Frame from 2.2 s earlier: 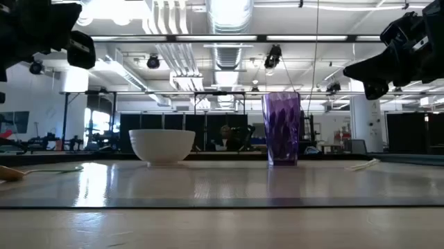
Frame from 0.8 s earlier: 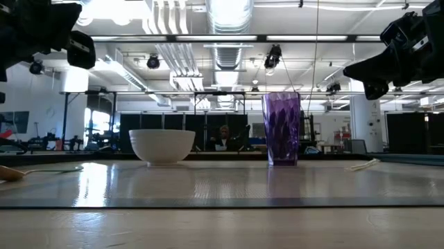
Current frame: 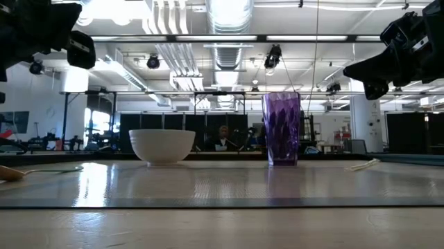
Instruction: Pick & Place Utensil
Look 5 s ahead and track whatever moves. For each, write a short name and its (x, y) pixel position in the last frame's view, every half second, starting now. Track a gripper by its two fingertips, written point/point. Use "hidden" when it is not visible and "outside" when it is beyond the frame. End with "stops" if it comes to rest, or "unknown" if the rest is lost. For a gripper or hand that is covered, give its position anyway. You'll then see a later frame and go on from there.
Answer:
robot's left gripper: (81, 17)/(81, 17) (81, 17)/(81, 17) (81, 17)/(81, 17) (81, 17)/(81, 17) (81, 17)/(81, 17) (81, 17)/(81, 17) (81, 17)/(81, 17) (84, 18)/(84, 18) (108, 38)/(100, 29) (121, 58)/(121, 47) (126, 68)/(131, 59)

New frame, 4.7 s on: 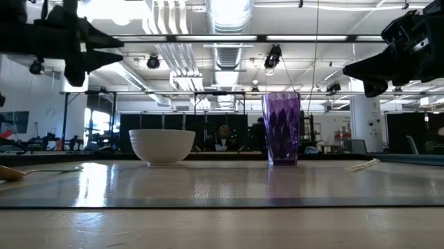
white bowl: (162, 147) (162, 147) (162, 147) (162, 147) (162, 147) (162, 147) (162, 147) (165, 143) (168, 136) (172, 129) (193, 90)
robot's left gripper: (123, 62)/(126, 51) (123, 70)/(130, 63) (130, 75)/(140, 70) (133, 97)/(144, 93) (132, 114)/(143, 110) (130, 128)/(142, 126) (131, 135)/(143, 134) (132, 137)/(142, 136) (137, 136)/(138, 136) (155, 120)/(155, 120) (181, 88)/(181, 88)

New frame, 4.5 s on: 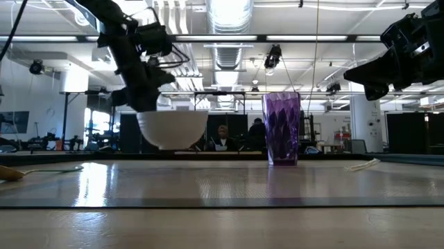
white bowl: (172, 129) (193, 90) (215, 52) (230, 43) (235, 81) (240, 118) (243, 132) (241, 140) stops
robot's left gripper: (155, 120)/(155, 120) (181, 88)/(181, 88) (200, 55)/(200, 55) (211, 61)/(211, 61) (210, 87)/(210, 87) (219, 119)/(220, 118) (223, 127)/(223, 127) (220, 131)/(221, 131) (220, 131)/(221, 130) (217, 130)/(222, 126) (211, 101)/(216, 94)

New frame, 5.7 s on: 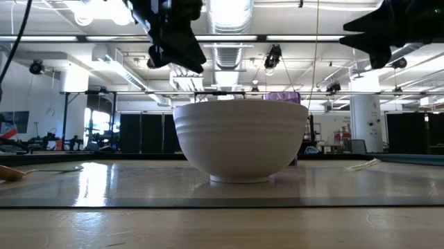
purple translucent cup: (282, 129) (282, 129) (282, 129) (282, 129) (282, 129) (282, 129) (283, 128) (285, 128) (278, 116) (251, 91) (234, 98)
robot's left gripper: (199, 68)/(202, 60) (193, 72)/(194, 64) (193, 73)/(194, 65) (192, 74)/(193, 66) (192, 74)/(193, 66) (188, 80)/(189, 73) (188, 80)/(189, 73) (188, 81)/(190, 75) (188, 79)/(189, 74) (177, 58)/(179, 52) (179, 55)/(183, 48)
robot's right gripper: (342, 30)/(339, 42) (334, 32)/(337, 40) (328, 44)/(334, 49) (314, 61)/(320, 65) (299, 85)/(304, 88) (288, 93)/(293, 96) (290, 102)/(294, 104) (291, 104)/(292, 104) (283, 91)/(284, 91) (262, 69)/(262, 70) (247, 77)/(247, 77)

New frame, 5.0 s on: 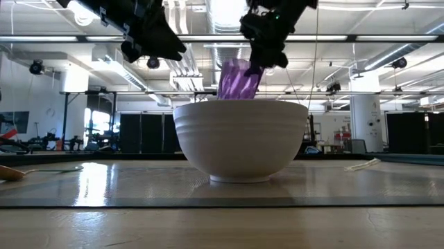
purple translucent cup: (234, 98) (220, 104) (219, 118) (218, 126) stops
robot's left gripper: (179, 55)/(183, 48) (158, 68)/(162, 63) (149, 76)/(153, 71) (149, 76)/(153, 71) (149, 76)/(153, 71) (156, 68)/(161, 63) (167, 56)/(173, 50) (173, 51)/(179, 45) (177, 47)/(183, 41) (185, 55)/(192, 49) (195, 74)/(202, 69)
robot's right gripper: (247, 77)/(247, 77) (230, 82)/(231, 82) (222, 98)/(222, 98) (224, 100)/(224, 101) (225, 100)/(225, 101) (224, 87)/(227, 91) (240, 47)/(242, 53) (266, 40)/(267, 44) (283, 42)/(284, 45) (289, 49)/(290, 53) (289, 50)/(290, 53)

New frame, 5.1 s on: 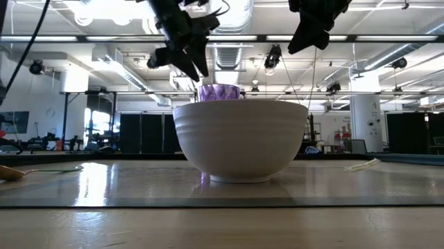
purple translucent cup: (219, 127) (219, 127) (219, 127) (219, 127) (216, 125) (207, 113) (188, 93) (166, 97) (144, 101) (142, 106) (141, 109)
robot's left gripper: (195, 79)/(203, 75) (197, 88)/(205, 85) (198, 91)/(205, 88) (195, 98)/(202, 94) (199, 96)/(200, 96) (196, 89)/(197, 88) (173, 62)/(173, 62) (147, 55)/(147, 55) (142, 75)/(143, 75) stops
robot's right gripper: (289, 50)/(290, 53) (287, 48)/(288, 52) (287, 50)/(288, 52) (288, 51)/(289, 54) (288, 51)/(288, 54) (288, 52)/(289, 55) (293, 57)/(293, 60) (301, 59)/(301, 62) (304, 53)/(304, 56) (306, 47)/(307, 50) (306, 48)/(307, 50)

